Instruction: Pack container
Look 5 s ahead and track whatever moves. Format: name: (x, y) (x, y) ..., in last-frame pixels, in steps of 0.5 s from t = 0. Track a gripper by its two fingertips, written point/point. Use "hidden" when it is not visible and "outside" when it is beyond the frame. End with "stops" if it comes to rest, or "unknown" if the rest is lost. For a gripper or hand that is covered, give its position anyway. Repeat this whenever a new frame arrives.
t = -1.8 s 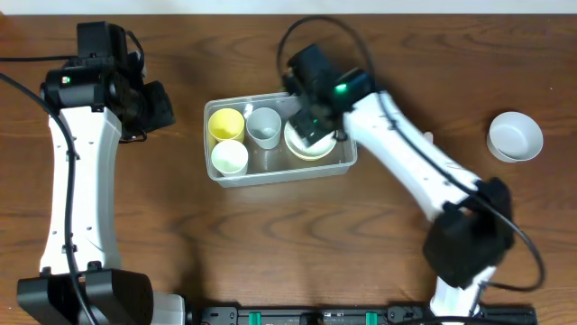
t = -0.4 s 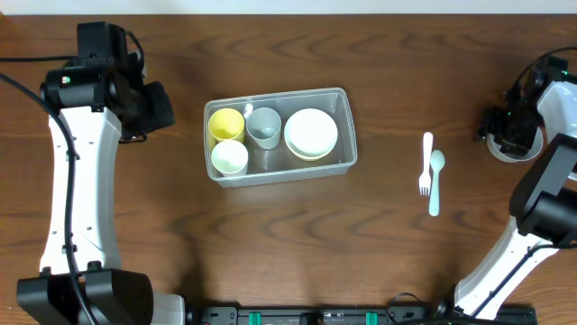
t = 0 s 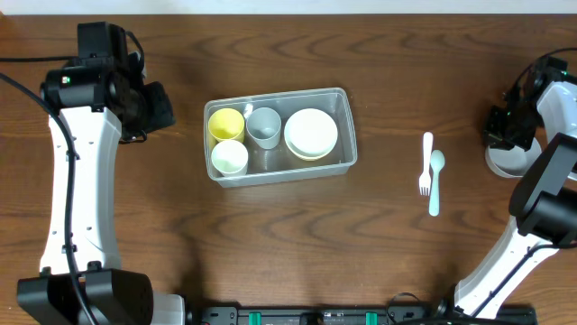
light grey bowl: (513, 152) (509, 112) (375, 65) (322, 120) (311, 133) stops
robot's right gripper: (486, 143)/(488, 143) (484, 101)/(484, 101) (350, 98)/(350, 98) (301, 132)/(303, 130) (315, 120)/(333, 109) (456, 108)/(489, 117) (433, 163)/(464, 174) (425, 168)/(455, 177) (430, 166)/(460, 176) (426, 149)/(459, 157) (405, 147)/(439, 149)

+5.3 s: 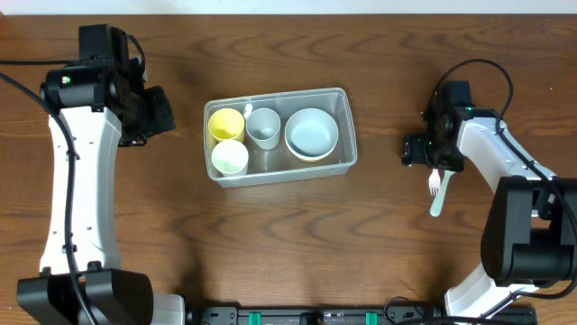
white plastic fork: (435, 164) (434, 164) (433, 164) (429, 162) (429, 161) (427, 155) (419, 125) (342, 128) (301, 143) (294, 156) (294, 163)
robot's right gripper: (404, 159)/(438, 163) (404, 167)/(437, 172) (411, 166)/(436, 171) (420, 167)/(432, 169) (423, 165)/(430, 166) (427, 163)/(430, 164) (417, 124)/(420, 124) (335, 122)/(336, 119) (306, 149)/(306, 147) (302, 158)/(305, 141) (414, 103)/(460, 100)

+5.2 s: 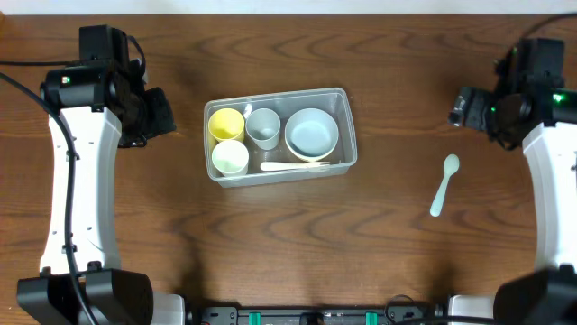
mint green plastic spoon: (444, 184) (444, 184) (444, 184) (444, 184) (444, 184) (440, 173) (379, 142) (312, 115) hidden hidden (298, 172)
robot's right gripper: (456, 114)/(503, 132) (433, 151)/(472, 170) (430, 155)/(467, 173) (435, 159)/(461, 172) (441, 162)/(455, 169) (442, 160)/(452, 165) (386, 79)/(398, 73) (294, 137)/(296, 124) (282, 156)/(282, 138) (286, 149)/(292, 126) (407, 75)/(459, 75)

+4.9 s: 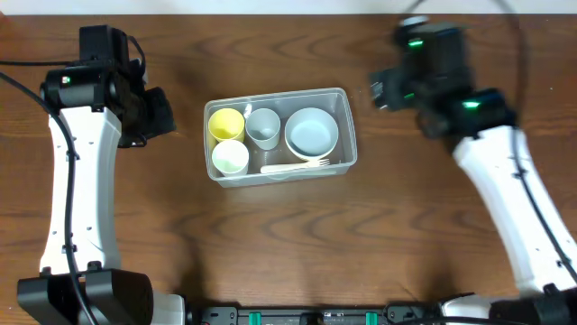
robot's left gripper: (149, 131)/(171, 122) (156, 114)/(204, 109) (148, 119)/(198, 115) (147, 165)/(202, 169) (144, 203)/(199, 205) (144, 203)/(199, 206) (144, 203)/(199, 206) (144, 203)/(199, 206) (144, 203)/(199, 206) (144, 203)/(199, 206) (134, 224)/(189, 221)
robot's right gripper: (383, 76)/(433, 68) (450, 75)/(502, 86) (464, 97)/(516, 114) (470, 172)/(523, 193) (475, 202)/(528, 225) (473, 208)/(525, 231) (463, 202)/(515, 215) (443, 171)/(503, 170) (425, 182)/(477, 179) stops

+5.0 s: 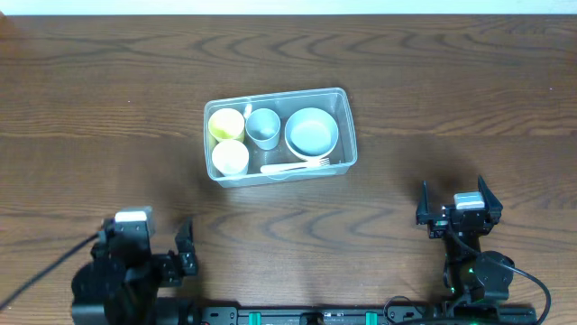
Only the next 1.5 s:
robot's left gripper: (134, 224)/(189, 221) (144, 187)/(194, 184) (149, 184)/(197, 182) (150, 185)/(197, 182)

